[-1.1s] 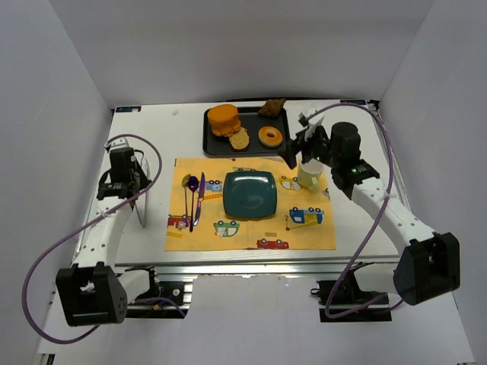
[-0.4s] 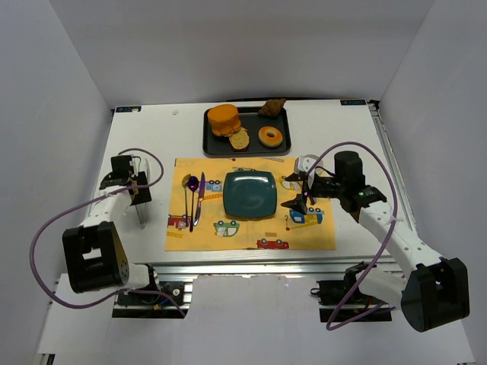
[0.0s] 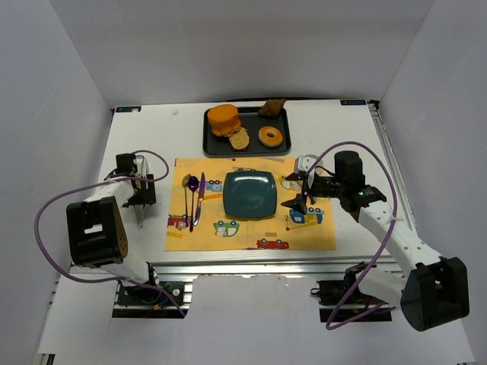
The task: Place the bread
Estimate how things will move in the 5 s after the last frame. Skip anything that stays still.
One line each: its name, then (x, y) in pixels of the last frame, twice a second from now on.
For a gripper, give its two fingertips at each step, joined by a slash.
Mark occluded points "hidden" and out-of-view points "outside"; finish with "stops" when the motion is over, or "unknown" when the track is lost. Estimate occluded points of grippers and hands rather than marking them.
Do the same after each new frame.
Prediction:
metal tongs: (141, 192) (137, 186) (134, 181) (135, 179) (165, 167) (196, 161) (216, 163) (219, 157) (222, 151) (228, 144) (228, 145)
bread slice: (239, 138) (239, 138) (239, 138) (239, 138) (239, 138) (239, 138) (239, 138) (239, 138) (241, 137) (248, 128) (250, 123)
orange bread loaf: (224, 120) (224, 120) (224, 120) (224, 120) (224, 120) (224, 120) (224, 120) (224, 120) (224, 120) (224, 116) (218, 111)
robot's left gripper: (129, 205)/(150, 203) (132, 196)/(143, 194) (131, 191)/(143, 188) (131, 189)/(142, 187) (154, 185)/(154, 185) (210, 167)/(215, 165) (216, 167)/(223, 163) (217, 162)/(225, 158) (222, 158)/(225, 156) (229, 148)/(231, 146) (231, 145)/(233, 142)
robot's right gripper: (280, 203)/(285, 179) (283, 199)/(289, 175) (286, 196)/(294, 172) (287, 194)/(295, 171) (290, 192)/(299, 169) (291, 191)/(300, 169) (293, 189)/(302, 166) (294, 189)/(303, 167) stops

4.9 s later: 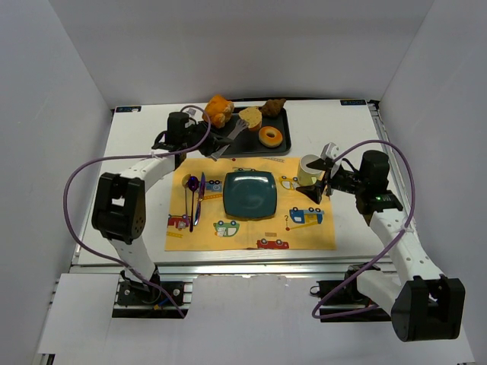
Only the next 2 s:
metal tongs: (230, 139) (219, 172) (218, 206) (210, 189) (156, 177)
bread slice: (250, 118) (250, 146) (251, 188) (252, 198) (252, 198)
robot's left gripper: (231, 144)/(233, 142) (219, 179)/(221, 177) (215, 222)/(222, 220) (215, 194)/(215, 194) (153, 187)/(153, 187)
robot's right gripper: (296, 187)/(306, 165) (297, 188)/(308, 165) (297, 191)/(306, 168) (297, 194)/(306, 171) (293, 196)/(298, 174)

